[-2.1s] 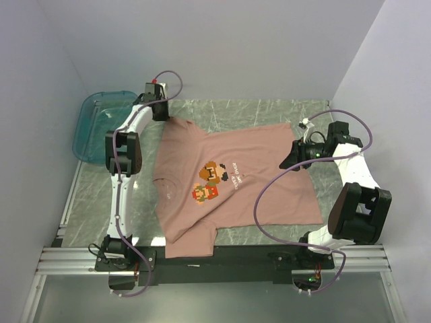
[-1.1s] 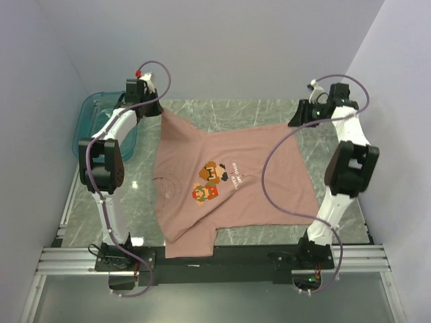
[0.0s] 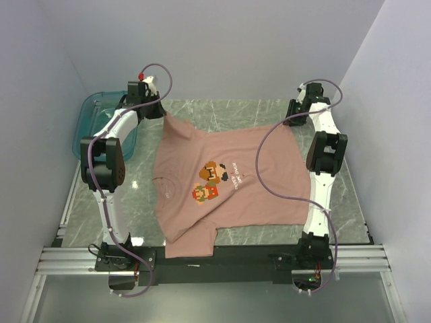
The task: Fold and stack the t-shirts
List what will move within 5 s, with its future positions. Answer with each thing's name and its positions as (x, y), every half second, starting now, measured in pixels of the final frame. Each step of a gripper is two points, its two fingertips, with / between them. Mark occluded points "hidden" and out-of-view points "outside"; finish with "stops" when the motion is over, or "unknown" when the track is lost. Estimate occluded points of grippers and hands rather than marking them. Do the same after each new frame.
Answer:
pink printed t-shirt: (228, 181) (228, 181) (228, 181) (227, 172) (227, 147) (216, 113) (219, 146) (222, 178) (225, 179) (226, 173) (226, 173)
robot's left gripper: (166, 114)/(166, 114) (166, 114)/(166, 114) (166, 115)/(166, 115) (161, 108)/(161, 108) (137, 77)/(137, 77) (78, 27)/(78, 27) (51, 27)/(51, 27) (134, 59)/(134, 59) (170, 103)/(170, 103) (169, 98)/(169, 98) (168, 97)/(168, 97)
robot's right gripper: (284, 124)/(289, 125) (285, 125)/(287, 125) (286, 131)/(286, 131) (291, 118)/(291, 118) (316, 83)/(316, 83) (371, 56)/(371, 56) (402, 59)/(402, 59) (328, 90)/(328, 90) (295, 123)/(295, 123) (295, 116)/(295, 116) (295, 121)/(295, 121)

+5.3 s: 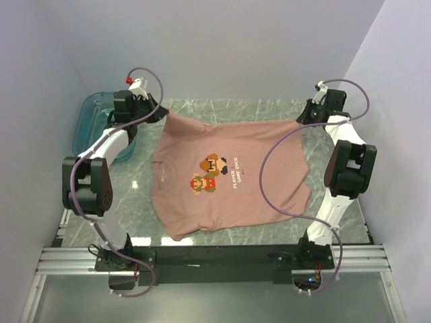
pink printed t-shirt: (226, 174) (226, 176) (226, 178) (227, 182) (228, 183) (229, 175) (226, 171) (220, 175) (227, 195) (231, 189) (231, 172)
robot's left gripper: (168, 111)/(168, 111) (166, 116)/(166, 116) (167, 123)/(167, 123) (171, 132)/(171, 132) (170, 133)/(170, 133) (164, 129)/(164, 129) (119, 80)/(119, 80) outside (126, 58)/(126, 58) (169, 107)/(169, 107) (169, 91)/(169, 91)
robot's right gripper: (298, 121)/(298, 121) (300, 126)/(300, 126) (301, 131)/(301, 131) (301, 131)/(301, 131) (302, 131)/(302, 131) (302, 135)/(302, 135) (373, 63)/(373, 63) outside (343, 87)/(343, 87) (295, 122)/(295, 122) (294, 110)/(294, 110)

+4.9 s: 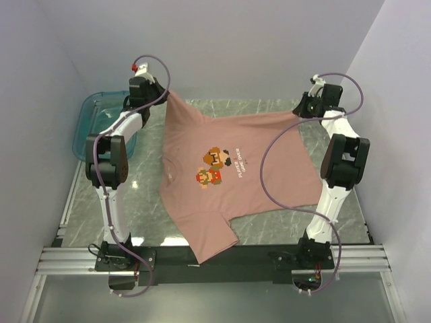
pink printed t-shirt: (231, 172) (232, 172) (232, 173) (232, 174) (233, 176) (233, 178) (233, 178) (234, 180) stops
robot's left gripper: (168, 92)/(168, 92) (173, 98)/(173, 98) (174, 106)/(174, 106) (175, 121)/(175, 121) (178, 123)/(178, 123) (179, 125)/(179, 125) (179, 128)/(179, 128) (184, 133)/(184, 133) (186, 139)/(186, 139) (186, 141)/(186, 141) (187, 144)/(187, 144)
robot's right gripper: (294, 112)/(294, 112) (293, 108)/(293, 108) (292, 108)/(292, 108) (292, 108)/(292, 108) (294, 111)/(294, 111) (295, 114)/(295, 114) (296, 115)/(296, 115) (299, 117)/(299, 117) (299, 122)/(305, 126) (296, 128)/(302, 132) (299, 130)/(305, 134)

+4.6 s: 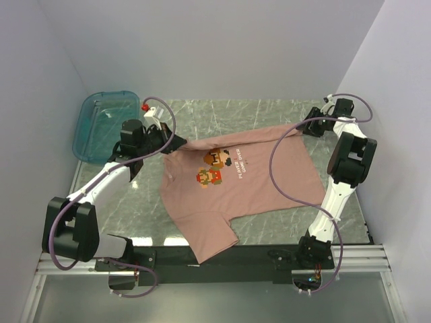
robot's left gripper: (186, 141)/(186, 141) (188, 145)/(188, 145) (195, 165)/(198, 165) (182, 147)/(197, 149) (159, 149)/(172, 145) (152, 149)/(165, 143) (148, 153)/(159, 147) (148, 155)/(159, 150) (151, 152)/(160, 149) (156, 151)/(163, 148) (164, 154)/(166, 153)

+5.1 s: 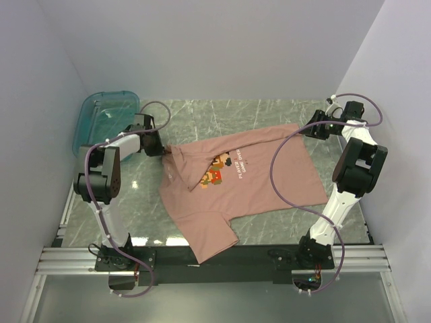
robot's left gripper: (165, 153)/(165, 153) (158, 145)/(159, 145) (154, 142)/(161, 140) (162, 143)/(168, 140) (164, 144)/(167, 143) (161, 147)/(161, 147) (155, 148)/(155, 148) (154, 147)/(160, 144) (161, 146)/(162, 146) (155, 152)/(155, 152) (152, 150)/(152, 150)

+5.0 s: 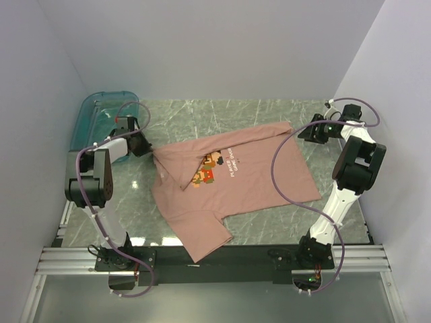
robot's left gripper: (151, 150)/(151, 150) (152, 151)/(152, 151) (153, 150)/(153, 150) (153, 150)/(153, 150) (153, 149)/(153, 149) (153, 145)/(154, 144) (147, 130)/(155, 125) (168, 152)/(176, 150) (175, 159)/(183, 158) (176, 158)/(185, 156) (182, 158)/(190, 157)
robot's right gripper: (298, 136)/(304, 139) (287, 123)/(293, 126) (289, 127)/(294, 130) (290, 130)/(290, 130) (295, 130)/(295, 130) (297, 132)/(298, 133) (294, 130)/(302, 132) (272, 130)/(279, 129) (271, 138)/(278, 137) (274, 137)/(281, 136) (275, 138)/(281, 137)

